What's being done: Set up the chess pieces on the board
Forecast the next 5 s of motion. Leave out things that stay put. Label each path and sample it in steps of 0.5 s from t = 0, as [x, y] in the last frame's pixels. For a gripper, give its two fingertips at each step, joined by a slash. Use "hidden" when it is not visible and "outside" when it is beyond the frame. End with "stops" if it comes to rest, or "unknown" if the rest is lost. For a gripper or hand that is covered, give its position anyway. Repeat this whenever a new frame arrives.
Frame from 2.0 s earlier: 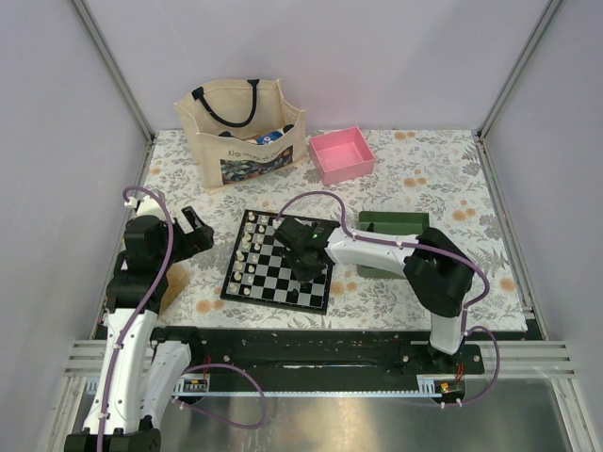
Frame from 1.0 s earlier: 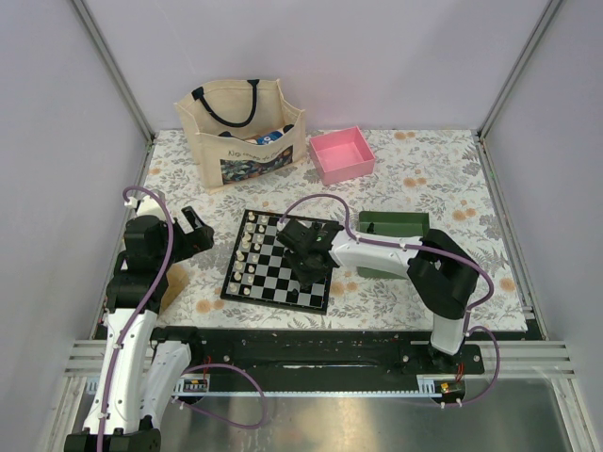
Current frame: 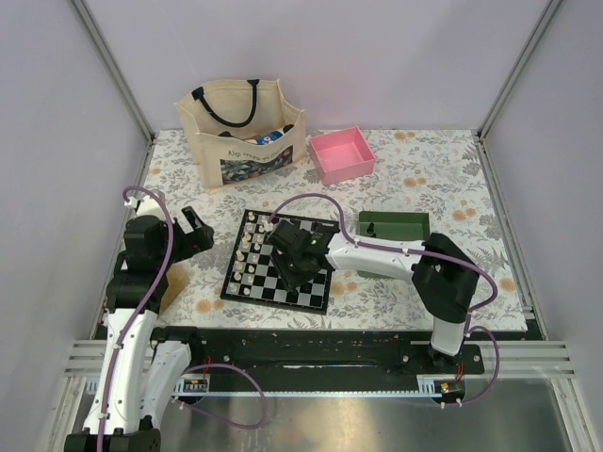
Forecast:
robot's right gripper: [286, 288]/[295, 284] [289, 290]/[297, 286] [289, 288]/[295, 285] [289, 289]/[296, 285] [292, 288]/[295, 286] [296, 290]/[298, 289] [300, 293]/[302, 291] [301, 295]/[303, 294] [299, 298]/[308, 293] [305, 259]/[323, 251] [358, 218]/[376, 219]

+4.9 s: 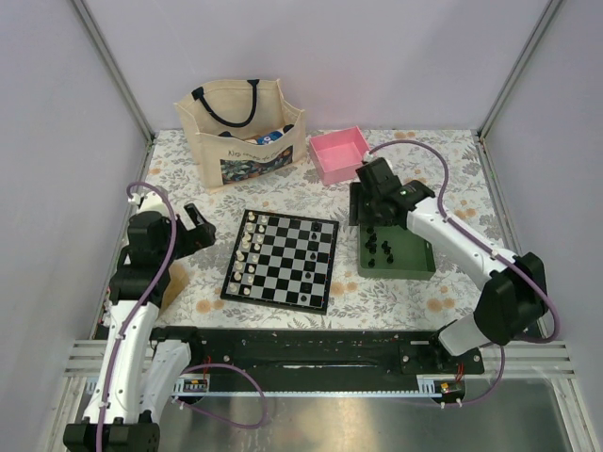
tall black chess piece: [370, 228] [370, 228] [370, 228] [370, 228] [370, 228] [370, 228] [370, 228] [370, 228] [370, 228] [370, 227] [375, 212]
robot's right gripper: [352, 221]/[371, 221] [369, 220]/[383, 221] [368, 221]/[381, 223] [368, 222]/[378, 223] [368, 222]/[376, 223] [369, 222]/[375, 223] [368, 222]/[375, 223] [368, 222]/[375, 223] [369, 224]/[375, 225] [370, 223]/[373, 223] [375, 207]/[379, 207]

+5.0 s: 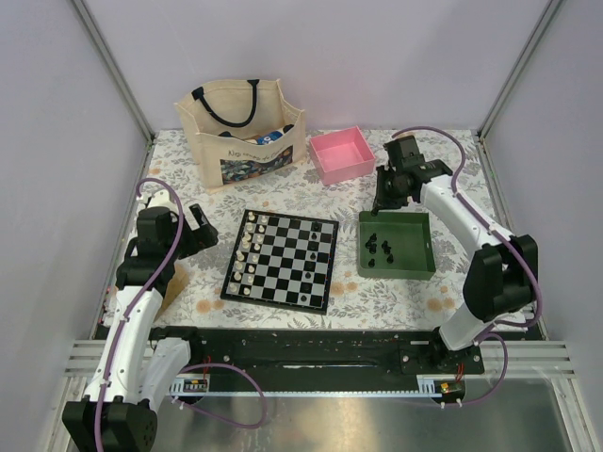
tall black chess piece: [375, 211] [345, 234] [335, 255] [331, 257] [326, 263] [324, 269] stops
robot's right gripper: [375, 207]/[379, 207] [345, 229]/[349, 229] [333, 251]/[336, 251] [329, 252]/[332, 252] [326, 257]/[329, 256] [322, 266]/[325, 265] [321, 265]/[324, 264] [320, 263]/[323, 262] [317, 262]/[327, 260] [341, 228]/[355, 228] [368, 239]/[380, 241]

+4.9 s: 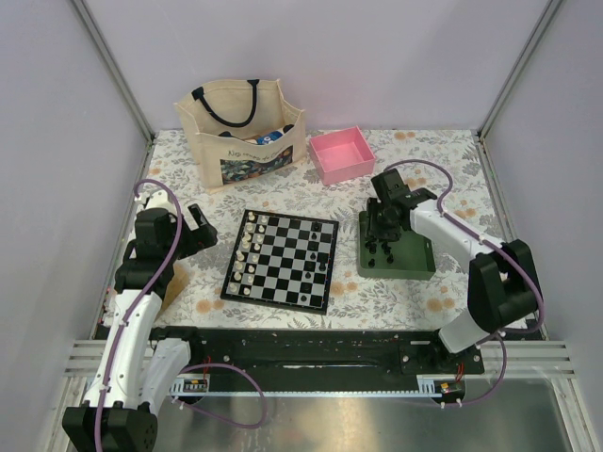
tall black chess piece: [373, 249] [373, 249] [373, 249] [373, 249] [374, 245] [358, 231] [331, 246] [324, 253] stops
robot's right gripper: [367, 238]/[380, 239] [370, 247]/[380, 248] [372, 247]/[380, 247] [372, 246]/[378, 246] [375, 243]/[379, 243] [357, 229]/[361, 229] [330, 244]/[333, 243] [322, 250]/[325, 249] stops

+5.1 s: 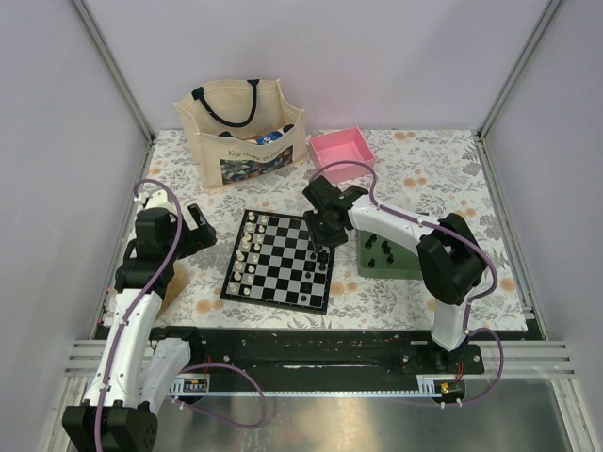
black rook: [384, 245] [384, 245] [384, 245] [384, 245] [384, 245] [385, 243] [385, 239] [382, 222] [354, 215] [333, 224] [330, 225]
robot's right gripper: [316, 251]/[329, 247] [348, 221]/[363, 221] [383, 238]/[396, 240] [383, 241]/[394, 242] [384, 242]/[392, 243] [385, 240]/[390, 241] [386, 235]/[389, 236] [386, 217]/[389, 218] [347, 212]/[350, 211] [332, 221]/[335, 220] [328, 220]/[331, 220]

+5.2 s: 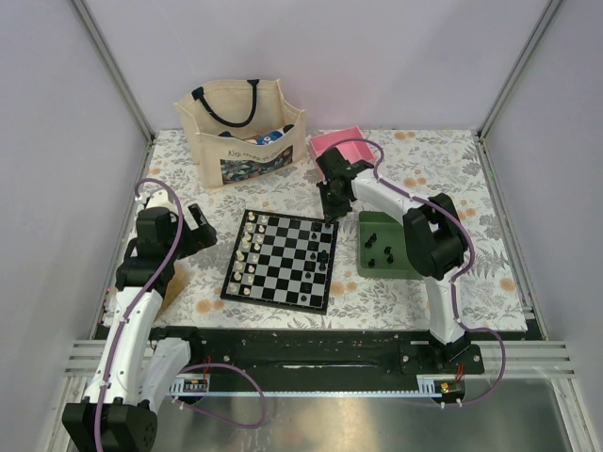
robot's right gripper: [327, 221]/[330, 220] [326, 223]/[329, 222] [322, 223]/[332, 222] [325, 205]/[352, 201] [369, 206]/[400, 208] [379, 232]/[399, 234] [381, 245]/[396, 246] [383, 249]/[393, 250] stops

